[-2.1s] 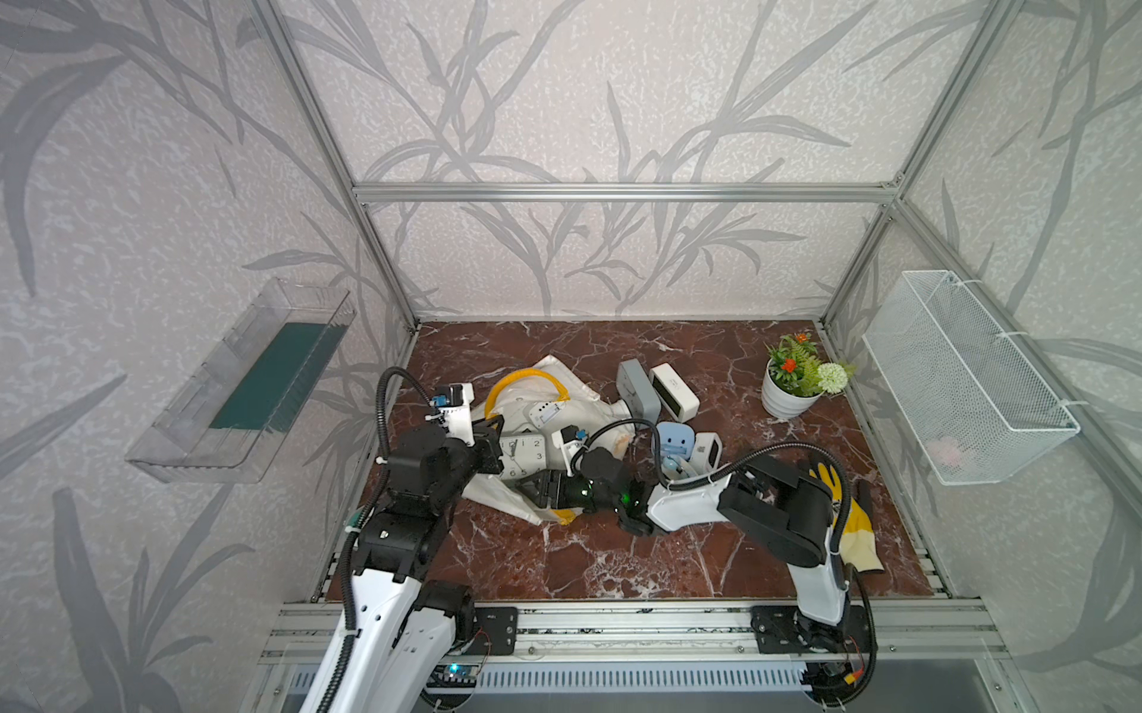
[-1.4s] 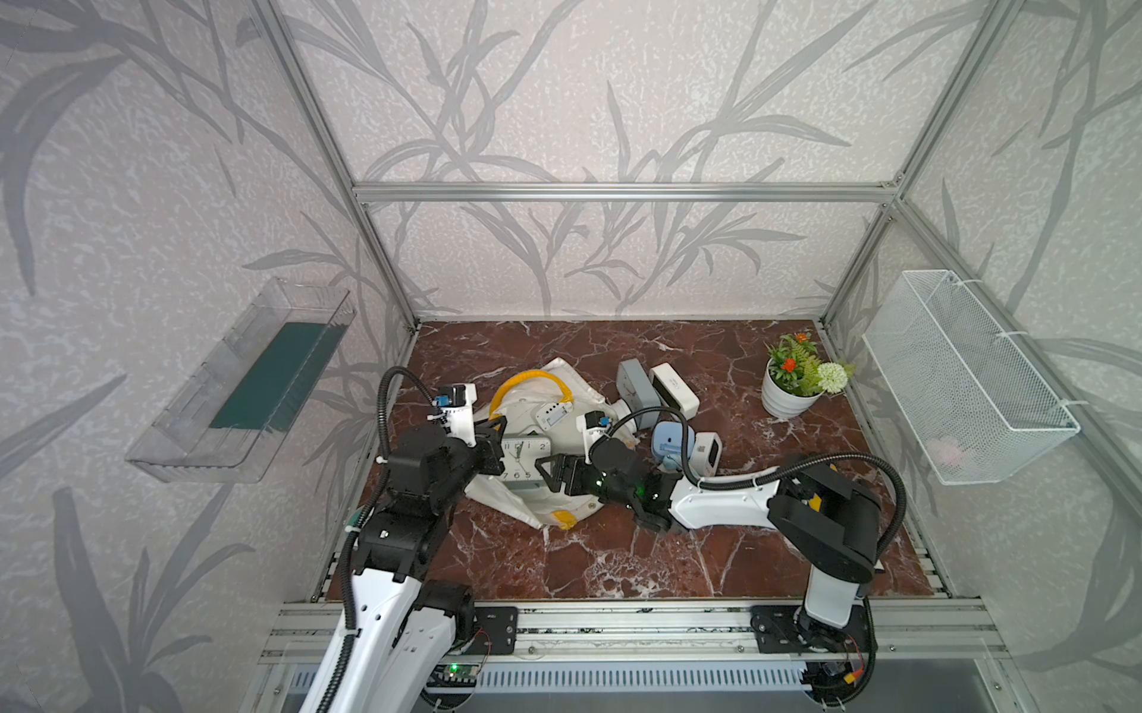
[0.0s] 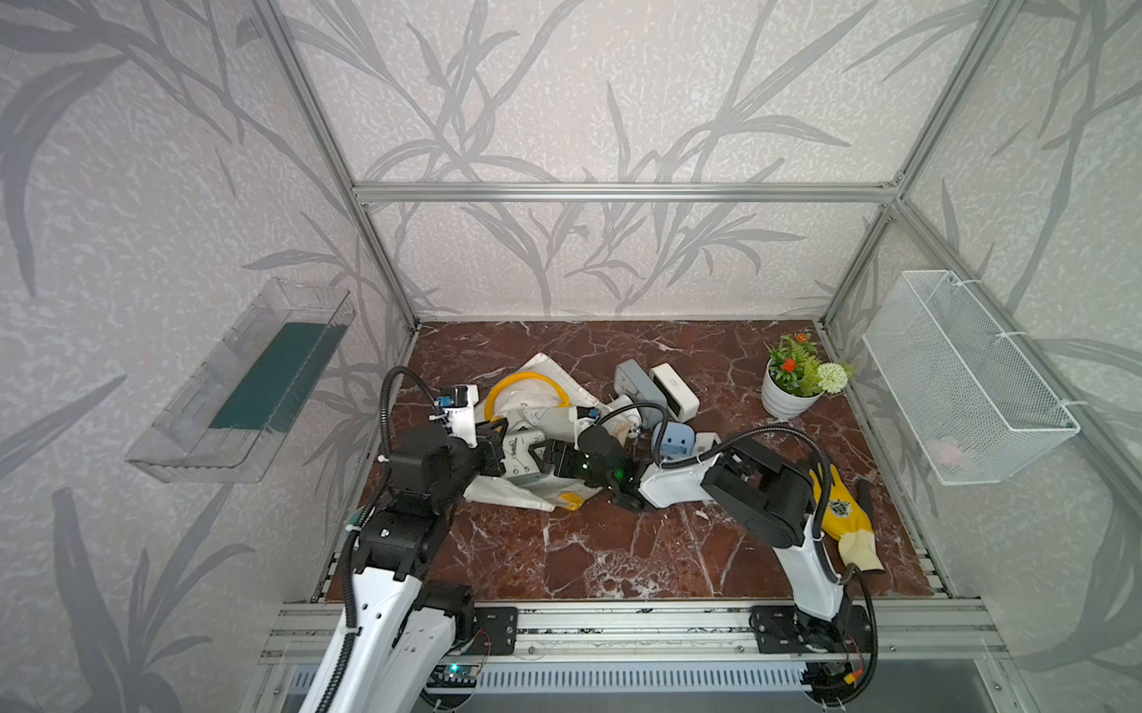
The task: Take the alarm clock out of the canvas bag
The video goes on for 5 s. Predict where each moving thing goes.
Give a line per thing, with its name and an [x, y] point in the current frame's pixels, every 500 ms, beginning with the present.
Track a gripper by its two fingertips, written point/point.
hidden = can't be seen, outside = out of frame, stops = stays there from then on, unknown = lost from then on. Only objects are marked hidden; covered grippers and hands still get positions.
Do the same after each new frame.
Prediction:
cream canvas bag with yellow handles: [539, 437] [539, 437] [539, 437] [539, 439] [537, 441] [534, 443] [531, 444] [527, 444] [521, 444] stops
grey-green square analog alarm clock: [525, 455] [526, 453] [526, 454] [526, 455] [525, 458] [525, 461] [531, 461] [553, 452] [598, 432] [632, 421] [624, 431]
small white device with dark buttons: [548, 417] [548, 416] [548, 415] [548, 415] [547, 413] [546, 412] [545, 412] [540, 413] [527, 412] [508, 412] [506, 413]
robot's left gripper: [504, 421]/[506, 421] [505, 420]/[507, 420] [509, 419]/[511, 419] [508, 420]/[510, 420] [505, 419]/[507, 419] [494, 421]/[496, 421] [480, 423]/[482, 423] [471, 422]/[473, 421] [455, 424]/[457, 423] [438, 429]/[440, 428] [437, 428]/[439, 428]
robot's right gripper: [530, 448]/[556, 453] [531, 447]/[556, 452] [524, 445]/[544, 449] [526, 451]/[539, 452] [529, 452]/[541, 452] [535, 454]/[548, 451] [546, 451]/[560, 445] [574, 443]/[588, 435] [620, 423]/[634, 415] [658, 420]/[675, 413] [652, 442]/[668, 435]

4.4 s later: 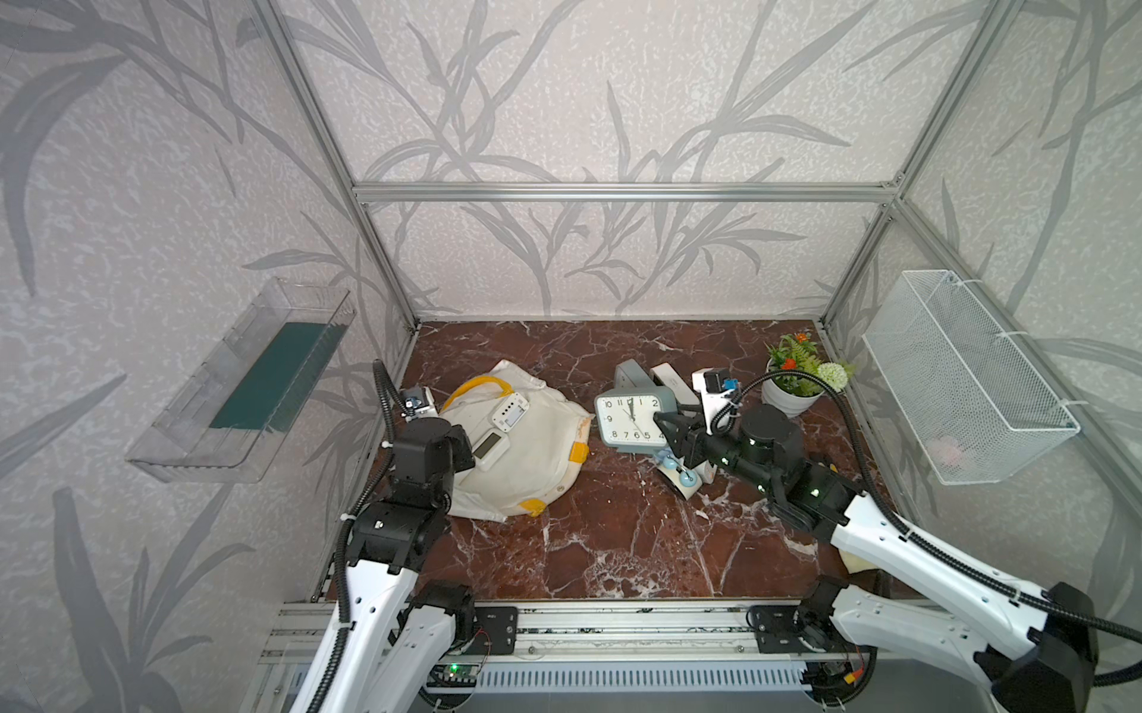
grey-green square analog alarm clock: [633, 419] [626, 429] [618, 439] [611, 449] [615, 460] [616, 469] [612, 460] [607, 447] [602, 434] stops
robot's right gripper: [655, 417]/[671, 409] [656, 439]/[673, 432] [633, 446]/[650, 438] [619, 450]/[637, 441] [627, 466]/[644, 456] [630, 490]/[649, 476] [618, 487]/[637, 471] [615, 472]/[630, 460] [600, 445]/[617, 436] [600, 442]/[630, 428] [600, 424]/[631, 413]

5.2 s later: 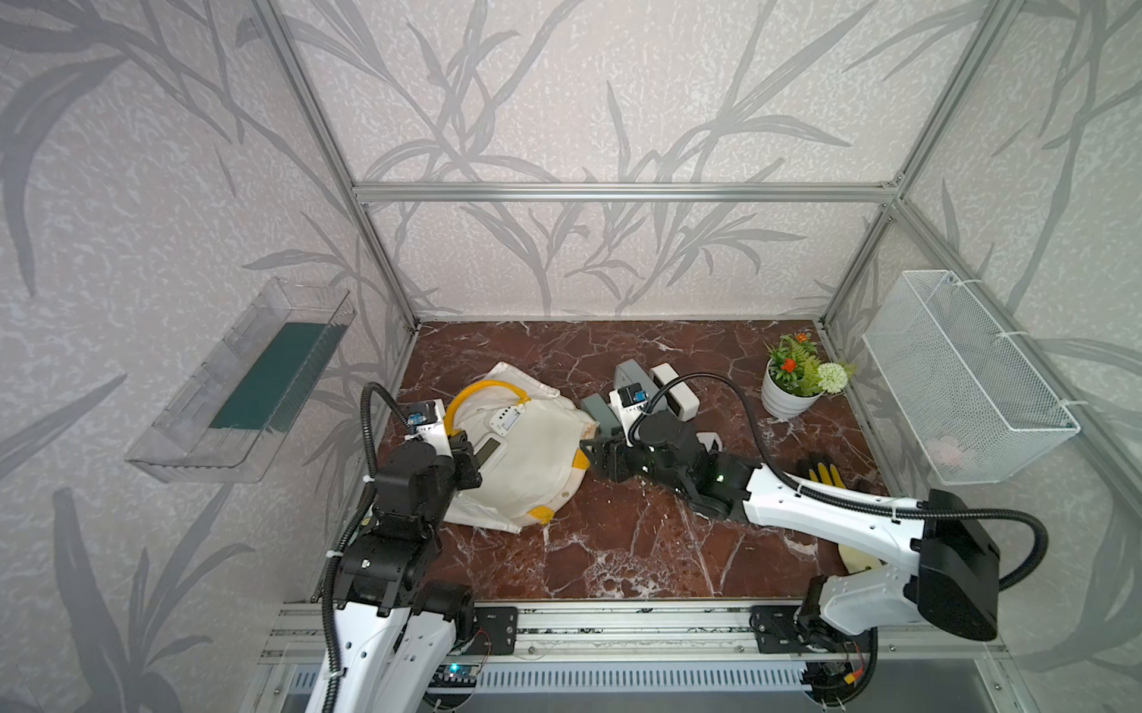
cream canvas bag with yellow handles: [517, 449] [521, 453] [528, 460] [534, 463] [535, 460] [537, 458] [539, 456] [540, 454] [542, 453] [550, 455] [561, 455]
grey-green square analog alarm clock: [605, 424] [606, 424] [607, 424] [607, 424] [607, 424] [608, 422] [608, 422] [610, 420] [613, 419] [621, 416] [630, 412]
small white digital clock: [485, 451] [497, 455] [508, 458] [512, 459] [512, 455] [507, 455] [509, 453] [513, 452] [517, 451] [523, 451] hidden
small white device with dark buttons: [507, 421] [521, 424] [535, 432] [541, 437] [539, 430] [539, 440] [539, 440] [540, 431] [542, 425] [551, 426] [556, 428]
robot's left gripper: [463, 434]/[465, 434] [473, 433]/[475, 433] [483, 441]/[485, 441] [491, 444]/[493, 444] [495, 435]/[496, 435] [498, 439]/[500, 439] [501, 438]/[503, 438] [501, 431]/[503, 431] [505, 429]/[507, 428] [519, 425]/[520, 425] [539, 429]/[541, 429]
robot's right gripper: [583, 442]/[612, 431] [548, 491]/[573, 477] [526, 499]/[551, 490] [522, 486]/[549, 484] [516, 477]/[543, 477] [514, 466]/[541, 470] [514, 464]/[539, 472] [512, 471]/[538, 475] [511, 469]/[538, 471] [507, 465]/[537, 466] [525, 440]/[556, 448]

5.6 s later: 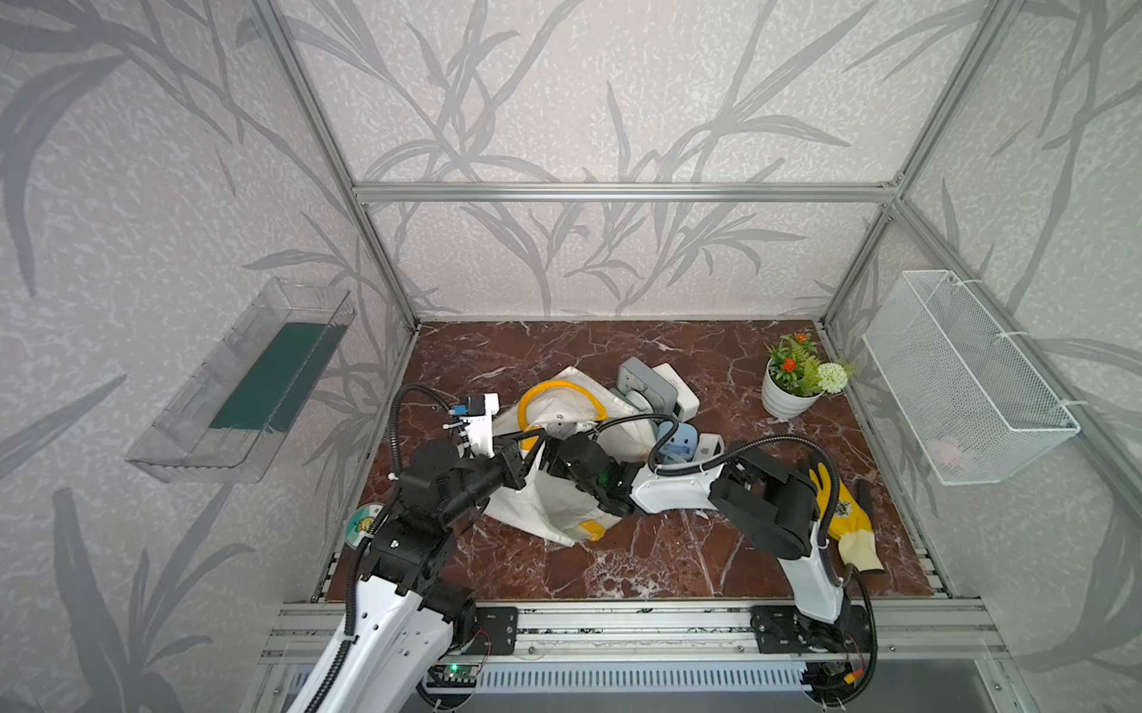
robot's left gripper: [543, 432]/[544, 432] [555, 430]/[556, 430] [558, 431]/[559, 431] [553, 444]/[554, 445] [542, 454]/[543, 455] [542, 452]/[543, 453] [541, 450]/[543, 450] [540, 451]/[541, 451] [534, 452]/[536, 452] [514, 456]/[516, 456] [514, 455]/[516, 455]
robot's right gripper: [535, 441]/[568, 450] [529, 439]/[558, 452] [533, 434]/[549, 446] [528, 423]/[541, 436] [535, 434]/[551, 449] [531, 451]/[551, 464] [508, 471]/[527, 483] [495, 480]/[511, 489] [496, 487]/[503, 491] [513, 480]/[518, 482] [501, 472]/[518, 481]

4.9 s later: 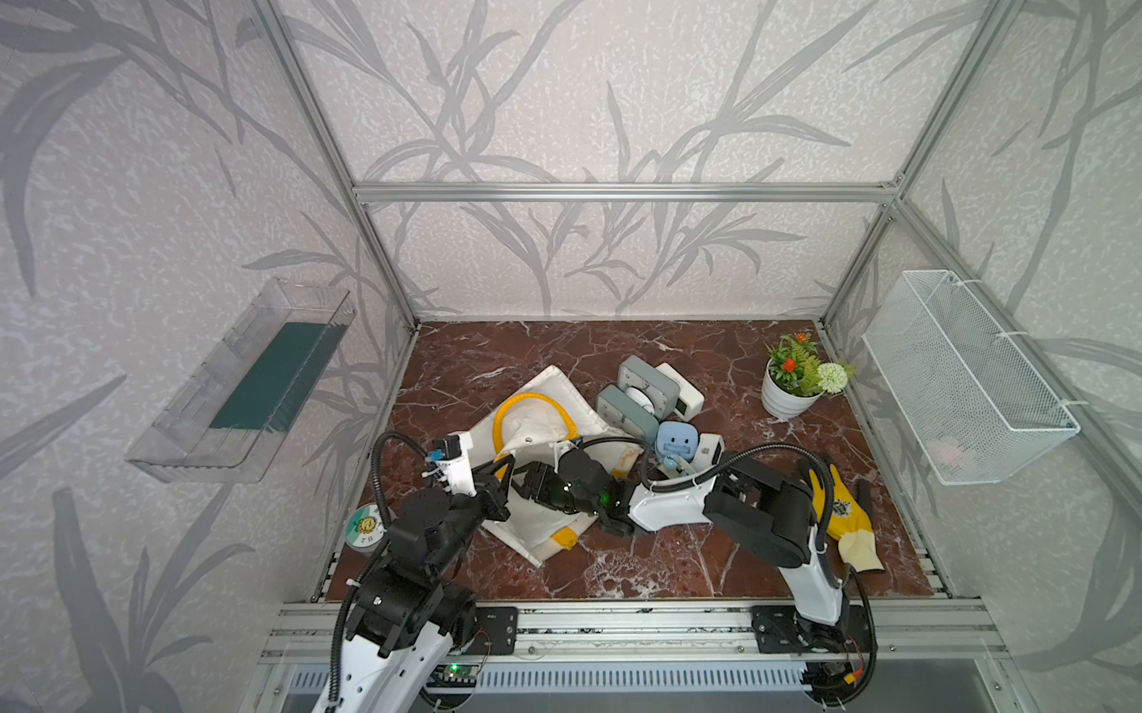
cream canvas bag with yellow handles: [544, 463] [555, 455] [551, 449] [548, 447] [544, 453] [544, 463] [543, 468] [532, 460] [523, 455] stops
small white digital clock: hidden hidden hidden hidden hidden hidden [532, 462] [536, 458] [604, 448] [629, 484] [632, 504]
robot's left gripper: [511, 457]/[512, 457] [532, 443]/[534, 443] [525, 426]/[526, 426] [529, 424]/[530, 424] [521, 446]/[522, 446] [514, 454]/[516, 454] [507, 451]/[508, 451] [490, 438]/[491, 437] [478, 442]/[480, 442] stops
robot's right gripper: [506, 476]/[523, 484] [492, 475]/[513, 488] [472, 453]/[503, 470] [484, 456]/[503, 465] [488, 461]/[508, 468] [505, 469]/[525, 476] [516, 473]/[536, 478] [514, 479]/[532, 477] [587, 479]/[601, 462] [629, 528]/[647, 511] [628, 529]/[647, 513]

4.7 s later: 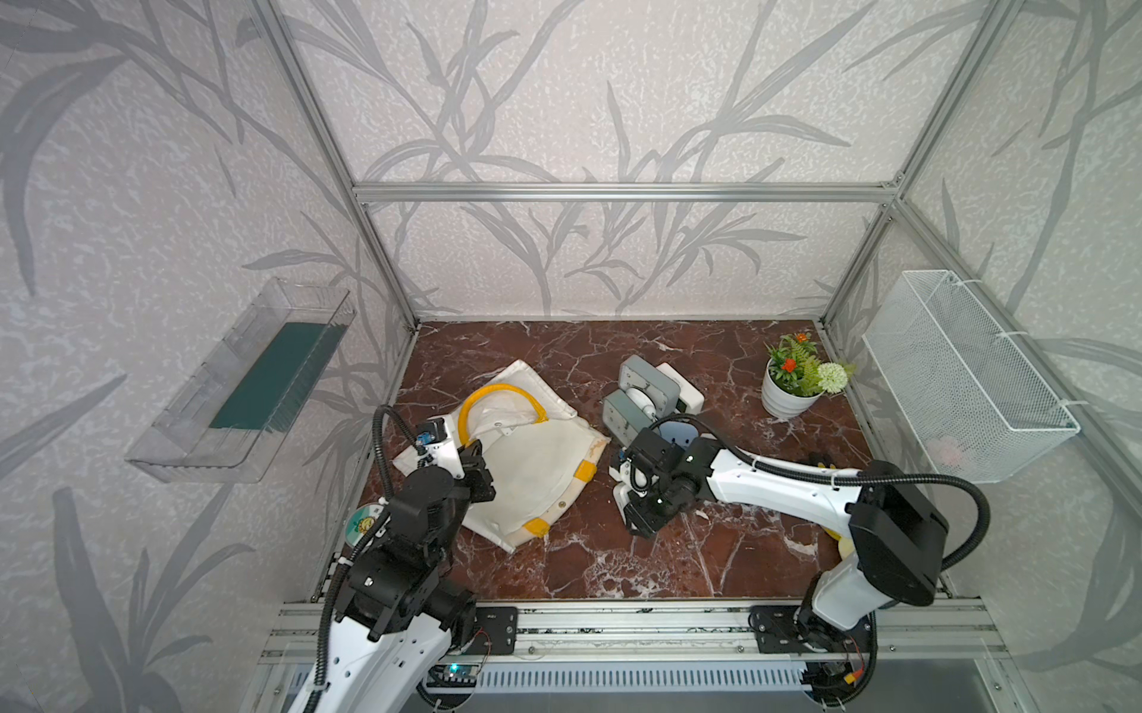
cream canvas bag with yellow handles: [521, 455] [521, 455] [521, 455] [521, 455] [523, 456] [525, 456] [528, 455] [532, 452] [537, 451] [544, 449] [548, 449]
robot's left gripper: [476, 443]/[479, 443] [475, 443]/[478, 443] [476, 444]/[478, 444] [479, 443]/[481, 443] [490, 441]/[492, 441] [492, 441]/[493, 441] [494, 439]/[496, 439] [505, 442]/[506, 442] [514, 446]/[516, 446] [523, 452]/[524, 452] [531, 455]/[532, 455]
robot's right gripper: [630, 531]/[648, 515] [632, 532]/[650, 516] [627, 526]/[655, 504] [616, 482]/[648, 470] [556, 497]/[583, 497] [524, 490]/[542, 497] [513, 483]/[532, 492] [515, 443]/[535, 455] [513, 430]/[533, 442] [517, 409]/[535, 420] [517, 401]/[534, 412]

